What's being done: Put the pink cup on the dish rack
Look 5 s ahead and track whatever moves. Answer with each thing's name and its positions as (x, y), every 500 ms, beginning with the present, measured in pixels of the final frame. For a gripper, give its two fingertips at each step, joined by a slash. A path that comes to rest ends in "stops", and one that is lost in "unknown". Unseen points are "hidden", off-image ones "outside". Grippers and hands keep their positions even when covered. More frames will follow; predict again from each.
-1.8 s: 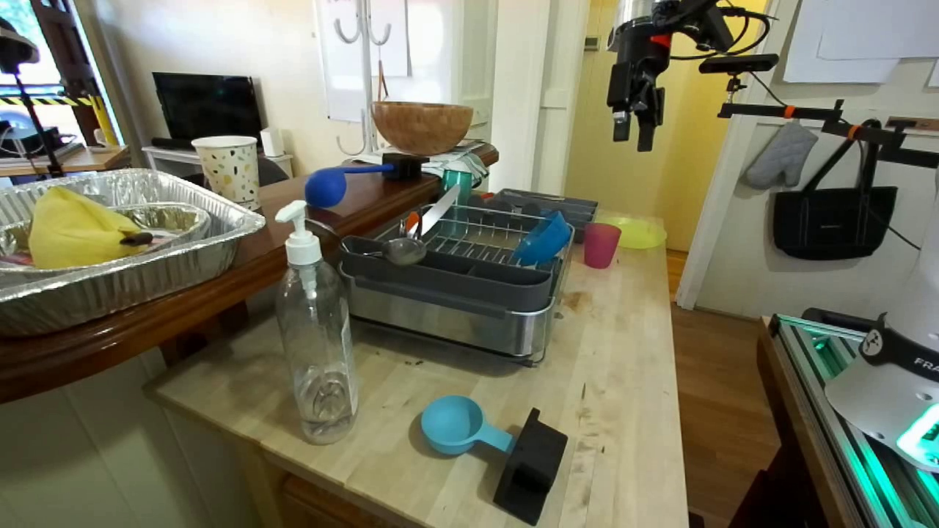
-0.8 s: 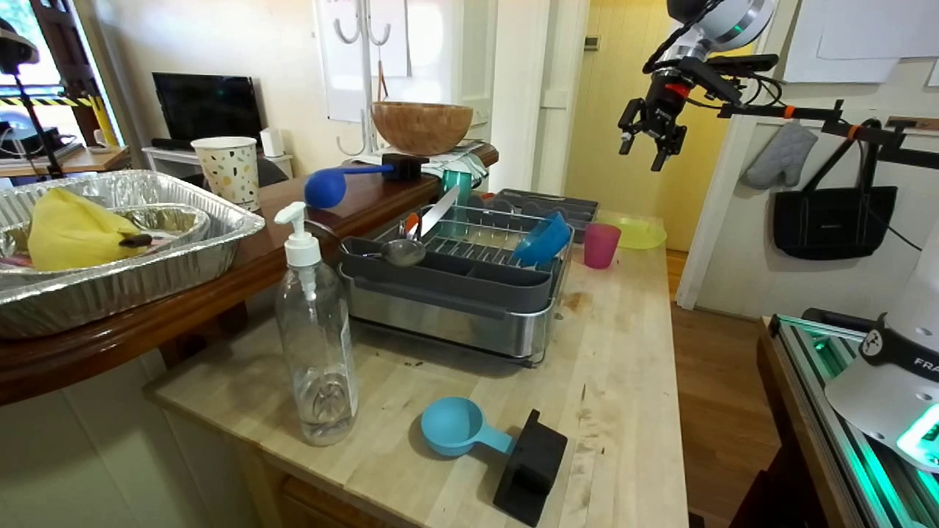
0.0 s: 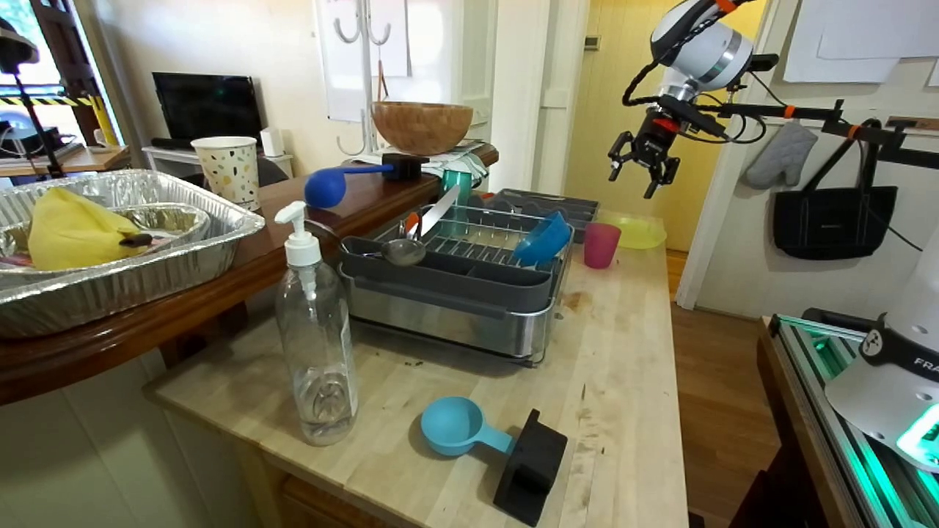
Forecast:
gripper: (647, 198)/(614, 183) (633, 222)/(601, 205) (624, 235)/(592, 219) (608, 241)/(577, 226) (602, 242)/(569, 227) (614, 246)/(579, 235) (612, 250)/(575, 242) (609, 255)/(571, 249) (606, 258)/(579, 255) (606, 253)/(580, 250) (613, 237)/(588, 237)

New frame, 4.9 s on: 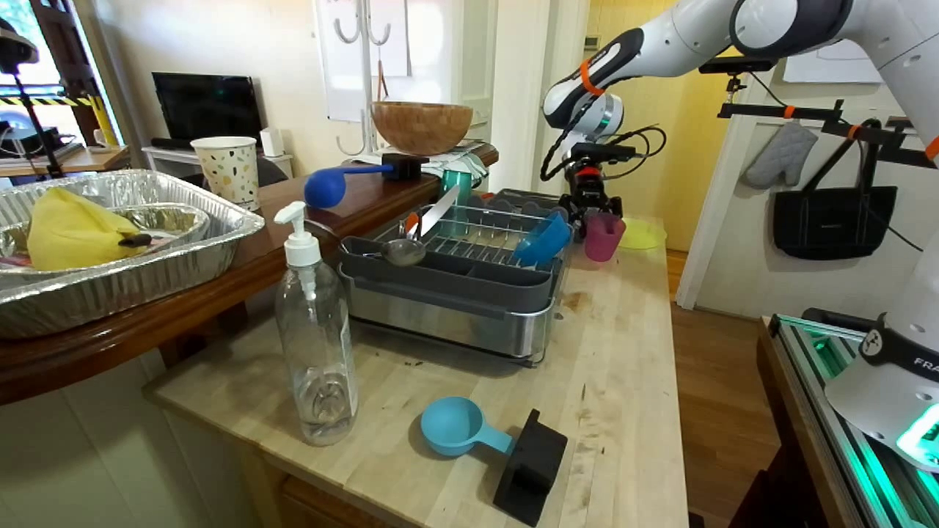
pink cup: (603, 236) (604, 229) (604, 227) (609, 221) (600, 215) (583, 211) (566, 207) (558, 204) stops
gripper: (613, 239)/(587, 239) (611, 228)/(587, 230) (609, 224)/(586, 226) (615, 218)/(592, 220) (607, 208)/(584, 210) (587, 198)/(565, 200) (571, 195)/(549, 198) (560, 191)/(539, 193) (558, 194)/(537, 197) (558, 195)/(536, 198) (562, 200)/(538, 205)

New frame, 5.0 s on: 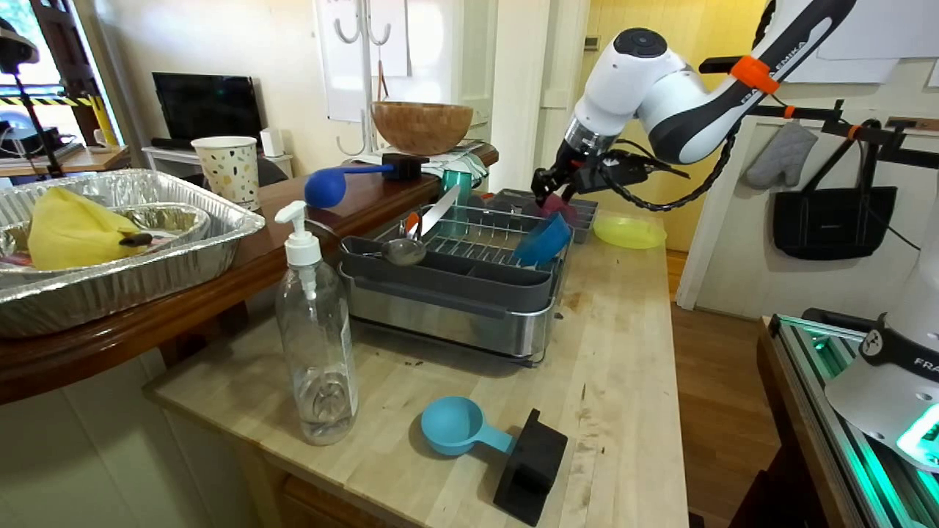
gripper: (562, 200)/(538, 205) (564, 201)/(540, 206) (570, 201)/(544, 205) (575, 199)/(548, 205) (579, 208)/(552, 215) (590, 207)/(552, 216) (593, 206)/(552, 215) (591, 200)/(549, 209) (584, 187)/(541, 191) (576, 175)/(534, 170) (610, 164)/(568, 161)

